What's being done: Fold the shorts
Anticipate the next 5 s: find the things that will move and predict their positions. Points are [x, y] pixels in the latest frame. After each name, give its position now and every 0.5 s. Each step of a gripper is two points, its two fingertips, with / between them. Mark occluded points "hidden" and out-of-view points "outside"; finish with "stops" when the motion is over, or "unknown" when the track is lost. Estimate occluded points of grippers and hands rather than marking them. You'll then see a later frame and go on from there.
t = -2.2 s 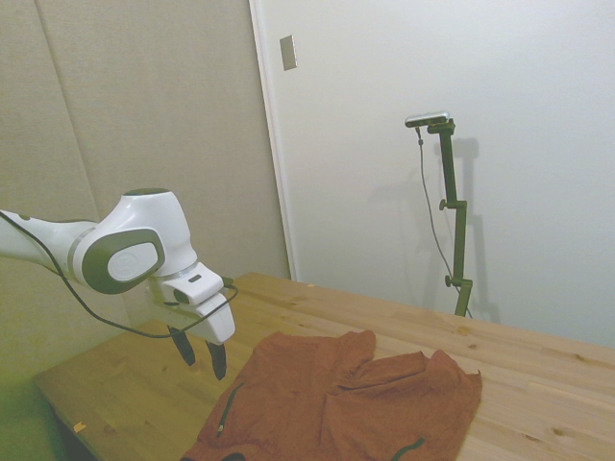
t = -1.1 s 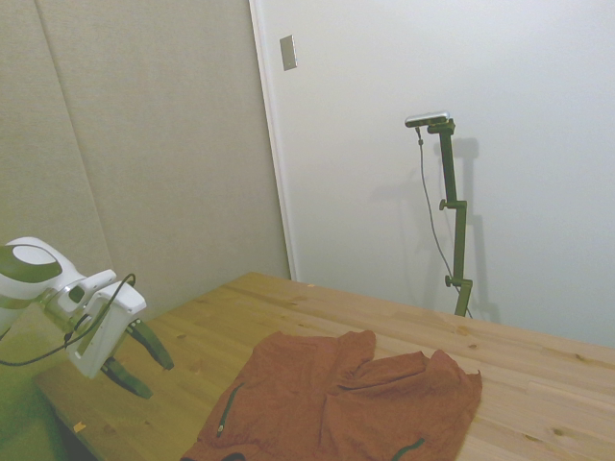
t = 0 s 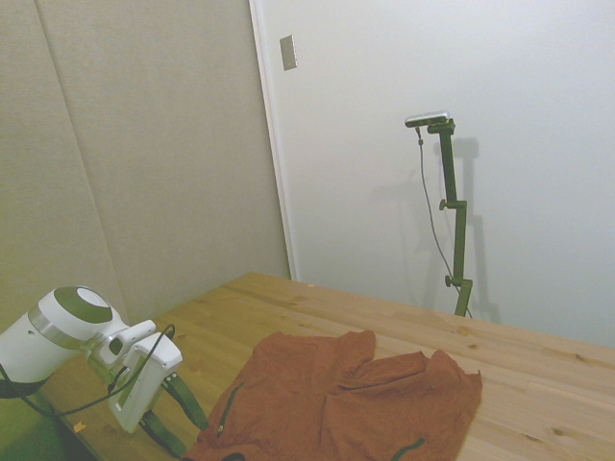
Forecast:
rust-orange shorts: [336, 407] [336, 407] [336, 407] [337, 407] [347, 410] [361, 411] [357, 403] [353, 398] [355, 401] [358, 403] [361, 405]
gripper: [203, 425]/[184, 450] [213, 435]/[197, 459] [216, 446]/[206, 459] [214, 448]/[212, 451] [234, 422]/[234, 423] [301, 426]/[301, 426] [268, 379]/[268, 379] [246, 370]/[246, 370] [253, 360]/[253, 360] [274, 425]/[274, 425] [308, 450]/[308, 450]

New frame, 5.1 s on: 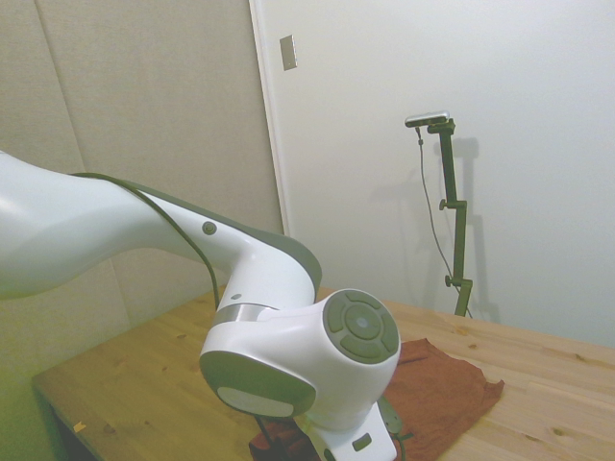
gripper: [309, 450]/[309, 450] [315, 451]/[307, 436] [294, 409]/[273, 376] [288, 423]/[261, 376] [275, 402]/[246, 369] [268, 384]/[238, 370] [259, 350]/[229, 364] [259, 329]/[241, 359] [253, 341]/[236, 369] [240, 339]/[223, 367] [242, 351]/[226, 379]

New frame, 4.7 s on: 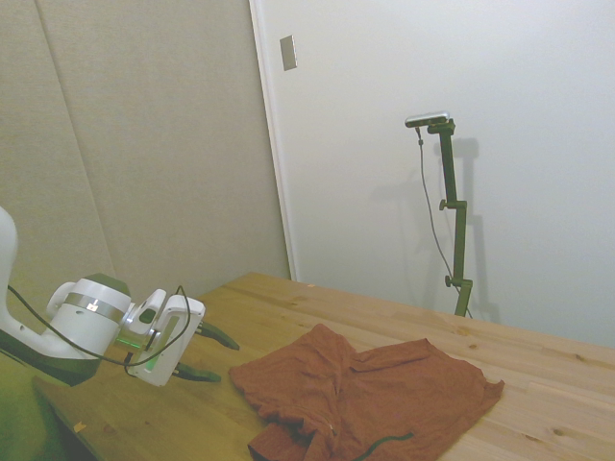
rust-orange shorts: [359, 404] [359, 404] [359, 403] [359, 403] [359, 403] [359, 403] [360, 403] [363, 399] [371, 399] [381, 403] [384, 407]
gripper: [235, 348]/[219, 376] [254, 355]/[237, 384] [265, 349]/[248, 377] [266, 347]/[249, 374] [262, 356]/[249, 375] [257, 365]/[253, 371] [253, 367]/[253, 367] [279, 328]/[279, 328] [345, 309]/[345, 309] [417, 318]/[417, 318] [449, 349]/[449, 349]

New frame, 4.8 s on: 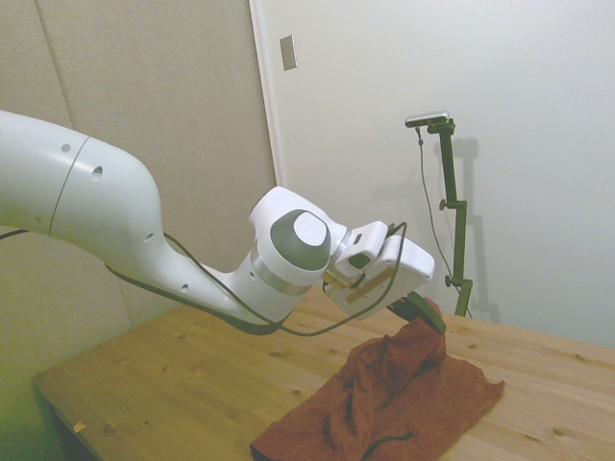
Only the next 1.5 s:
gripper: [443, 330]/[443, 330] [447, 365]/[444, 365] [432, 330]/[408, 320] [357, 319]/[322, 301]

